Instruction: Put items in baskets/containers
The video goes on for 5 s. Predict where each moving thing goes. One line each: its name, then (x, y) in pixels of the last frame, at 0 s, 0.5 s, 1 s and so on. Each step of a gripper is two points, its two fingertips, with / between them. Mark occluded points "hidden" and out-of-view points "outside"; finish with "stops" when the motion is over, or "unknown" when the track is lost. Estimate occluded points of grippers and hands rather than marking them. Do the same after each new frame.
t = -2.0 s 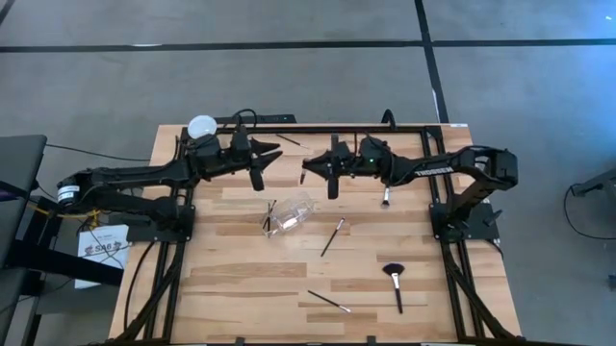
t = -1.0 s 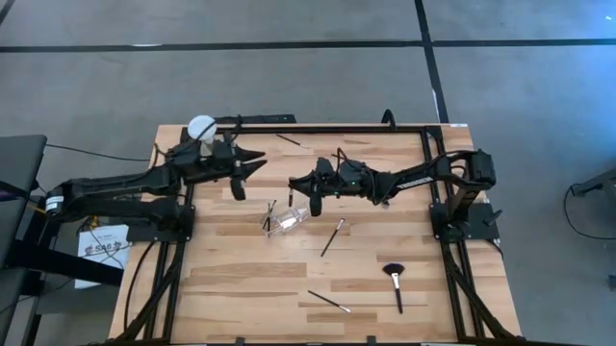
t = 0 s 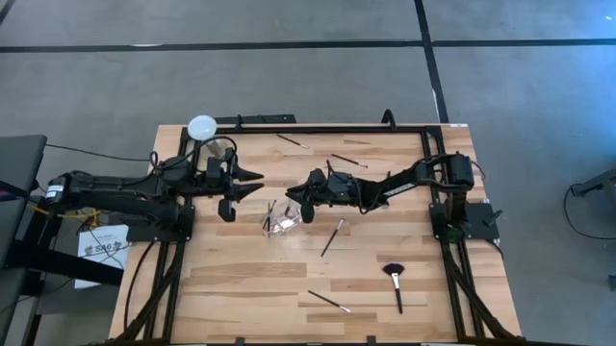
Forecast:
robot's left gripper: (264, 177)/(264, 184) (264, 184)/(263, 191) (264, 186)/(263, 193) (264, 186)/(263, 193) (264, 185)/(264, 192) (264, 184)/(264, 191) (265, 189)/(265, 196) (266, 203)/(265, 209) (263, 208)/(262, 215) stops
robot's right gripper: (286, 194)/(287, 191) (287, 186)/(288, 183) (288, 183)/(289, 180) (287, 190)/(288, 186) (297, 182)/(298, 179) (342, 193)/(345, 190) (380, 197)/(380, 193) (386, 193)/(383, 188) (391, 196)/(383, 188) (388, 194)/(382, 189) (379, 202)/(374, 196)

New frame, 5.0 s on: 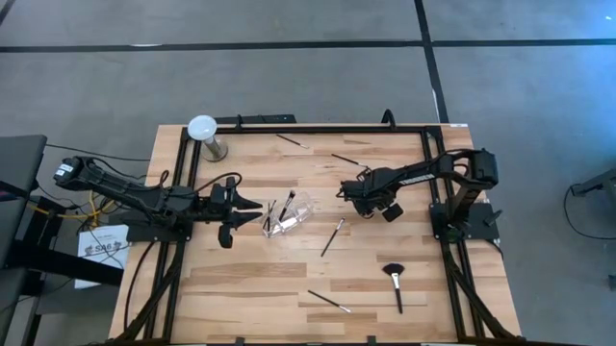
thick makeup brush with silver ferrule: hidden (369, 202) (356, 207) (338, 214) (333, 217) (331, 217) (330, 219) (332, 219) (334, 219) (323, 220) (312, 221)
robot's left gripper: (263, 207)/(263, 213) (263, 207)/(263, 213) (263, 207)/(263, 213) (263, 207)/(262, 214) (263, 208)/(262, 214) (264, 209)/(263, 215) (267, 211)/(267, 218) (267, 211)/(266, 217) (267, 211)/(266, 217) (267, 213)/(266, 219) (282, 216)/(281, 228)
robot's right gripper: (379, 202)/(374, 196) (375, 204)/(374, 202) (352, 207)/(351, 206) (342, 209)/(342, 209) (336, 217)/(335, 213) (331, 222)/(331, 215) (330, 224)/(330, 218) (334, 224)/(334, 223) (335, 226)/(335, 224) (320, 225)/(320, 223) (308, 219)/(308, 217)

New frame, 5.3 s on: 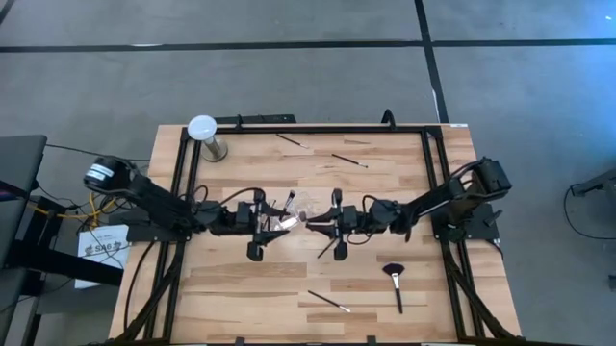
thick makeup brush with silver ferrule: (305, 221) (297, 234) (296, 234) (293, 224) (289, 215) (285, 206) (287, 208) stops
robot's left gripper: (291, 216)/(291, 231) (306, 223)/(306, 240) (305, 232)/(305, 235) (299, 222)/(299, 226) (294, 196)/(295, 199) (290, 194)/(291, 197) (289, 199)/(291, 205) (288, 195)/(291, 202) (282, 206)/(282, 213) (268, 205)/(267, 214) (267, 202)/(267, 211)
robot's right gripper: (306, 225)/(306, 223) (300, 239)/(300, 237) (300, 240)/(300, 237) (301, 241)/(301, 233) (304, 248)/(304, 239) (309, 263)/(309, 254) (310, 264)/(309, 255) (311, 264)/(310, 256) (314, 260)/(315, 252) (330, 231)/(334, 225) (353, 236)/(358, 232)

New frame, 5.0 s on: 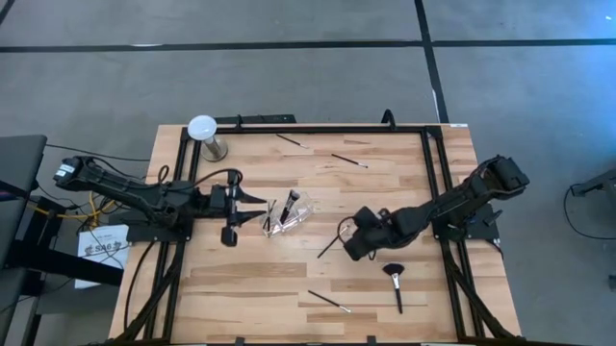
fan makeup brush: (396, 286) hidden hidden hidden hidden hidden hidden (372, 274) (355, 262) (322, 236) (311, 227)
robot's right gripper: (353, 236)/(358, 232) (385, 277)/(390, 274) (394, 289)/(401, 285) (395, 293)/(401, 290) (396, 290)/(399, 288) (394, 286)/(395, 285) (393, 286)/(395, 285) (381, 276)/(383, 275) (353, 263)/(354, 262) (322, 238)/(324, 237) (310, 225)/(312, 224)

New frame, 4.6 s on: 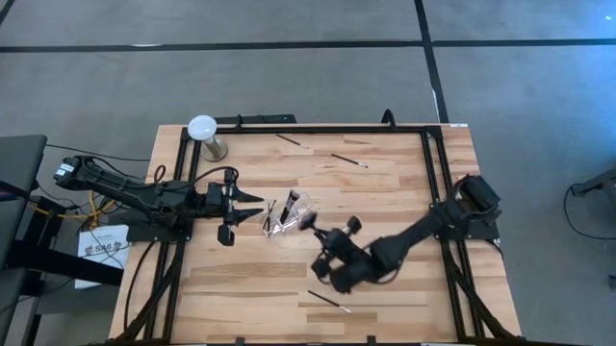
fan makeup brush: (315, 230) (310, 226) (309, 219) (309, 209) (310, 190) (306, 192) stops
robot's left gripper: (264, 200)/(263, 209) (265, 200)/(265, 209) (279, 216)/(275, 228) (264, 206)/(258, 224) (254, 204)/(248, 221) (253, 204)/(248, 221) (253, 204)/(248, 221) (253, 204)/(248, 221) (254, 204)/(248, 221) (254, 204)/(249, 221) (256, 198)/(252, 214)
robot's right gripper: (316, 233)/(317, 231) (312, 228)/(313, 226) (308, 226)/(309, 225) (310, 214)/(311, 213) (305, 195)/(305, 193) (303, 194)/(304, 193) (303, 198)/(305, 197) (303, 199)/(305, 198) (301, 202)/(307, 197) (303, 212)/(309, 205) (334, 234)/(338, 229)

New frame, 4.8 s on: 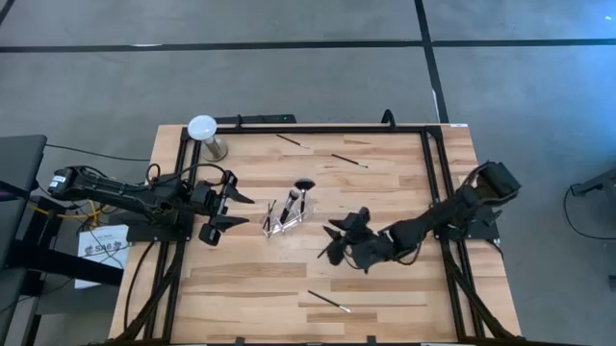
robot's left gripper: (254, 203)/(249, 219) (258, 199)/(255, 215) (258, 196)/(255, 212) (259, 194)/(256, 211) (260, 186)/(259, 202) (259, 174)/(260, 189) (257, 163)/(259, 176) (263, 172)/(264, 186) stops
robot's right gripper: (324, 227)/(328, 222) (334, 234)/(339, 229) (332, 223)/(337, 219) (344, 211)/(347, 208) (359, 189)/(361, 186) (361, 171)/(363, 168) (356, 160)/(358, 156) (356, 164)/(357, 159) (355, 168)/(356, 164) (357, 169)/(357, 169) (363, 169)/(363, 169)

